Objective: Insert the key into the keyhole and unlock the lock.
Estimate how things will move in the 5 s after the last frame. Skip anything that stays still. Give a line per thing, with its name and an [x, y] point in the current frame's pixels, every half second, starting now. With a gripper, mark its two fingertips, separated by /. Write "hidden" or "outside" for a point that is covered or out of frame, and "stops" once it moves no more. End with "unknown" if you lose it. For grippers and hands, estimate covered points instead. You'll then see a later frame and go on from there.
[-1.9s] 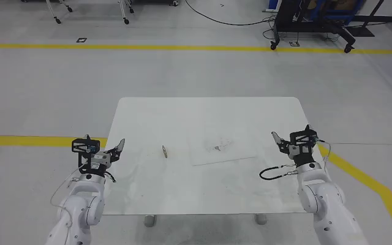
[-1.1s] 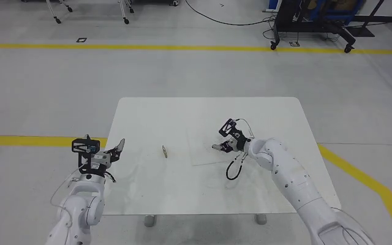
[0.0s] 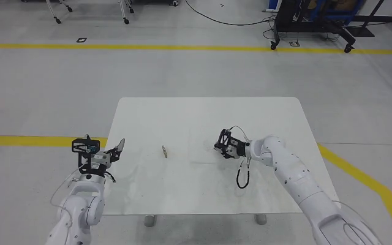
small silver key: [216, 149] [221, 143] [219, 144] [219, 143] [217, 145] [220, 140] [224, 132] [221, 132] [212, 133] [200, 135] [201, 133]
white paper sheet: [221, 145] [225, 138] [224, 140] [224, 139] [222, 141] [220, 143] stops
robot's left gripper: [89, 136]/[128, 141] [89, 136]/[128, 141] [112, 119]/[151, 133] [185, 117]/[208, 145] [187, 123]/[208, 148] [189, 131]/[207, 155] [168, 105]/[196, 123] [162, 116]/[184, 121] [162, 115]/[158, 109] [191, 128]/[184, 123] [199, 132]/[199, 130]
robot's right gripper: [215, 148]/[215, 148] [220, 142]/[220, 142] [219, 143]/[219, 143] [216, 144]/[217, 143] [217, 145]/[217, 144] [218, 142]/[218, 141] [228, 129]/[228, 128] [226, 127]/[226, 127] [227, 120]/[227, 120] [203, 131]/[203, 131] [206, 129]/[206, 129]

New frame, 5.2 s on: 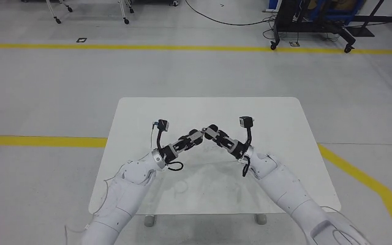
small silver key: [202, 132] [201, 131] [198, 129] [195, 131] [190, 138] [186, 145] [188, 148] [190, 152] [191, 164] [192, 165] [202, 155]
robot's left gripper: [201, 133]/[201, 132] [202, 133]/[202, 133] [198, 129]/[198, 129] [181, 122]/[181, 122] [172, 127]/[172, 127] [188, 145]/[188, 145] [191, 152]/[191, 152] [190, 158]/[190, 158] [192, 169]/[192, 169] stops
robot's right gripper: [206, 128]/[206, 128] [205, 129]/[205, 129] [206, 131]/[205, 128] [209, 134]/[207, 129] [209, 134]/[207, 129] [209, 134]/[207, 129] [209, 134]/[207, 129] [200, 149]/[202, 144] [195, 162]/[194, 160] [193, 163]/[193, 162] [192, 164]/[192, 164]

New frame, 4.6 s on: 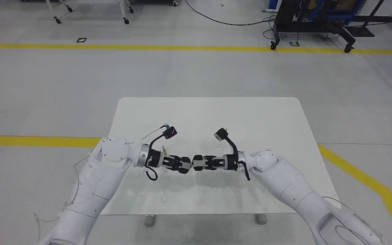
small silver key: [192, 164] [204, 153] [215, 142] [230, 135] [241, 132] [241, 132] [241, 132] [241, 132] [235, 126] [223, 117] [203, 115]
brass padlock: [165, 151] [165, 151] [165, 151] [165, 151] [165, 151] hidden hidden [174, 143] [187, 132] [194, 135] [196, 137]
robot's left gripper: [192, 167]/[192, 167] [192, 165]/[192, 165] [185, 149]/[189, 150] [148, 143]/[172, 149] [147, 156]/[177, 156] [157, 152]/[173, 151] [166, 151]/[167, 151] [175, 142]/[175, 142] [183, 128]/[184, 128] [197, 136]/[197, 136] [195, 136]/[195, 136]
robot's right gripper: [193, 163]/[192, 163] [192, 164]/[192, 164] [202, 151]/[202, 151] [237, 132]/[237, 132] [243, 132]/[243, 132] [243, 132]/[243, 132] [243, 132]/[243, 132] [243, 132]/[243, 132] [243, 132]/[243, 132] [226, 114]/[226, 114] [206, 114]/[206, 114]

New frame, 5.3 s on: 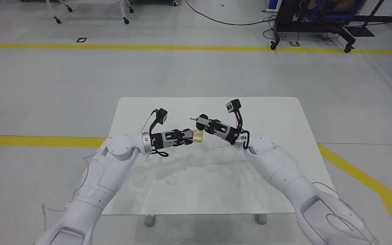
small silver key: [194, 119] [198, 119] [203, 123] [199, 123] [195, 123] [192, 122] stops
brass padlock: [195, 136] [184, 133] [189, 128] [187, 123] [186, 118] [185, 114] [184, 114] [185, 114] [186, 114] [188, 114] [187, 118]
robot's left gripper: [195, 134]/[195, 134] [188, 127]/[188, 127] [191, 124]/[191, 123] [187, 113]/[187, 113] [186, 108]/[186, 108] [187, 109]/[187, 109] [187, 110]/[187, 109] [187, 110]/[187, 109] [190, 111]/[190, 111] [189, 111]/[189, 110] [186, 110]/[186, 109]
robot's right gripper: [197, 119]/[197, 119] [201, 118]/[200, 118] [203, 121]/[203, 121] [199, 123]/[199, 123] [192, 125]/[192, 125] [195, 122]/[195, 122] [195, 121]/[195, 121] [191, 122]/[191, 122] [192, 118]/[193, 118] [192, 114]/[196, 118] [195, 112]/[201, 122]

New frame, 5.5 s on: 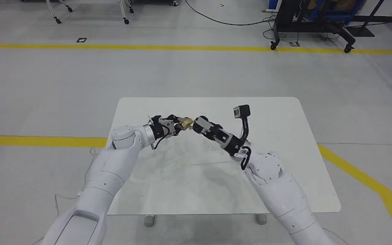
small silver key: [192, 124] [192, 125] [192, 123] [191, 121] [193, 123] [193, 124] [193, 124] [192, 125] [193, 124] [195, 122] [199, 120]
brass padlock: [186, 123] [187, 123] [187, 123] [187, 118] [189, 117] [190, 119] [189, 120] [189, 120] [190, 119] [191, 118] [193, 117]
robot's right gripper: [199, 119]/[196, 121] [192, 125]/[192, 125] [193, 121]/[193, 121] [195, 118]/[199, 121] [209, 112]/[193, 133] [198, 116]/[192, 125] [194, 122]/[194, 123] [194, 121]/[190, 128] [191, 126]/[190, 126] [195, 123]/[194, 123] [203, 117]/[203, 117]

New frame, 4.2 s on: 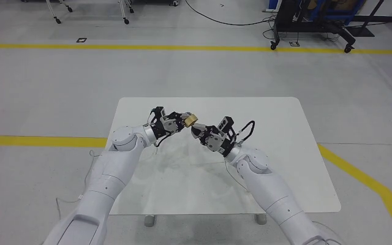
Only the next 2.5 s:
small silver key: [193, 124] [197, 121] [200, 119] [204, 119] [214, 138] [216, 148]
brass padlock: [190, 119] [192, 118] [193, 117] [196, 118] [207, 134] [212, 142]
robot's left gripper: [193, 114]/[193, 114] [194, 115]/[194, 114] [195, 113]/[195, 113] [191, 111]/[191, 111] [205, 130]/[205, 130] [216, 134]/[217, 134]
robot's right gripper: [193, 124]/[193, 124] [196, 122]/[196, 122] [207, 114]/[207, 115] [222, 108]/[205, 126] [285, 97]/[249, 114] [285, 97]/[249, 114]

